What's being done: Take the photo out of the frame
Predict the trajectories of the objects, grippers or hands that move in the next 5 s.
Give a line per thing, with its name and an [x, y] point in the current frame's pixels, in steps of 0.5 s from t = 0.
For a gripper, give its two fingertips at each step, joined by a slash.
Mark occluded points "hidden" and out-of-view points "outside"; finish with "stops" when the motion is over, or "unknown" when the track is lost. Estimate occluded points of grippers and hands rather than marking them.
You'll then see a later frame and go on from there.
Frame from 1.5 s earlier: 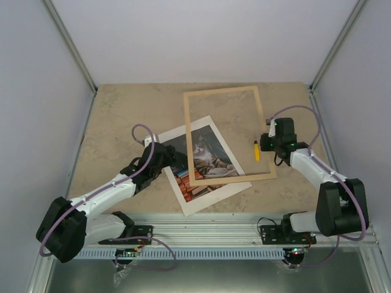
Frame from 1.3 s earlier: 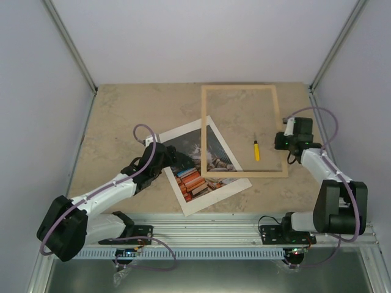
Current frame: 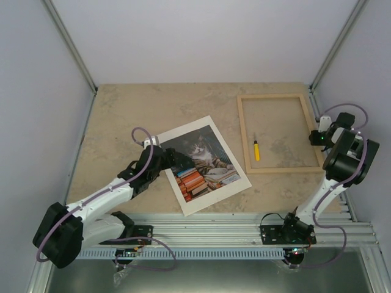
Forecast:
white mat border: [199, 162] [199, 162] [199, 162] [199, 162] [199, 162] [199, 162] [199, 162] [198, 155] [197, 148] stops
cat photo: [199, 162] [199, 162] [199, 162] [199, 162] [199, 162] [199, 162] [199, 162] [198, 155] [197, 148] stops
robot's left gripper: [157, 155]/[174, 150] [159, 155]/[176, 151] [161, 157]/[179, 152] [158, 159]/[176, 153] [157, 165]/[175, 158] [159, 172]/[176, 164] [157, 172]/[173, 163] [155, 169]/[171, 160] [154, 173]/[170, 164] [161, 177]/[175, 168] [169, 176]/[181, 167]
robot's right gripper: [310, 138]/[315, 138] [309, 133]/[322, 134] [287, 115]/[303, 117] [239, 127]/[255, 125] [206, 175]/[219, 164] [207, 199]/[219, 185] [201, 212]/[211, 194] [189, 207]/[199, 190] [184, 192]/[196, 176] [195, 177]/[209, 162] [203, 173]/[218, 160]

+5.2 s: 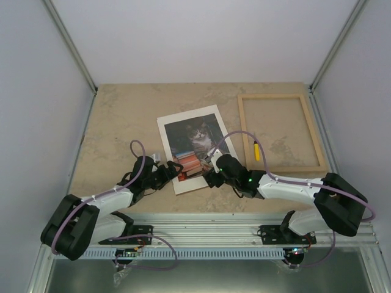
white mat border: [198, 147] [199, 147] [199, 146] [199, 146] [200, 146] [201, 145] [201, 145] [201, 145] [201, 145] [202, 142] [203, 137]
robot's right gripper: [202, 173]/[218, 160] [200, 175]/[214, 161] [193, 190]/[203, 172] [187, 193]/[196, 174] [185, 190]/[194, 172] [186, 186]/[197, 168] [183, 190]/[192, 172] [183, 191]/[192, 173] [183, 191]/[192, 173] [185, 185]/[196, 169] [190, 175]/[204, 161]

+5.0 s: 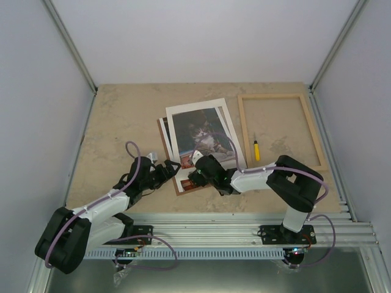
robot's left gripper: [168, 174]/[180, 165] [170, 175]/[182, 165] [170, 174]/[181, 164] [172, 177]/[183, 167] [175, 183]/[186, 173] [176, 185]/[187, 174] [179, 184]/[188, 173] [179, 178]/[188, 167] [178, 178]/[187, 168] [182, 175]/[189, 166] [184, 173]/[186, 170]
robot's right gripper: [190, 173]/[205, 159] [189, 172]/[203, 159] [186, 180]/[197, 164] [192, 170]/[206, 157] [196, 171]/[211, 158] [196, 168]/[211, 155] stops

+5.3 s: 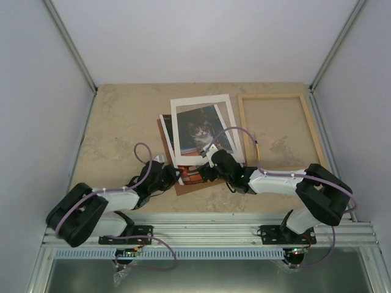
cat photo: [201, 142] [182, 148] [161, 152] [129, 149] [114, 144] [153, 129] [193, 113] [203, 123] [203, 137] [204, 141] [202, 144]
robot's left gripper: [182, 170]/[182, 170] [170, 175]/[170, 175] [154, 174]/[154, 174] [130, 160]/[130, 160] [139, 136]/[139, 136] [170, 96]/[170, 96] [203, 93]/[203, 93] [197, 134]/[197, 134] [191, 153]/[191, 153] [187, 162]/[187, 162] [177, 167]/[180, 166]
robot's right gripper: [197, 166]/[213, 154] [197, 165]/[213, 153] [197, 164]/[213, 152] [197, 164]/[214, 151] [205, 159]/[223, 148] [228, 149]/[252, 143] [240, 147]/[265, 145] stops

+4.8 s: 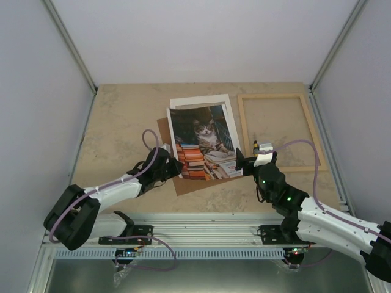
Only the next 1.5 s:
robot's left gripper: [181, 165]/[183, 165] [167, 165]/[174, 161] [137, 155]/[152, 145] [128, 156]/[145, 146]
robot's right gripper: [237, 148]/[262, 145] [239, 148]/[264, 145] [253, 144]/[278, 145] [254, 149]/[280, 149]

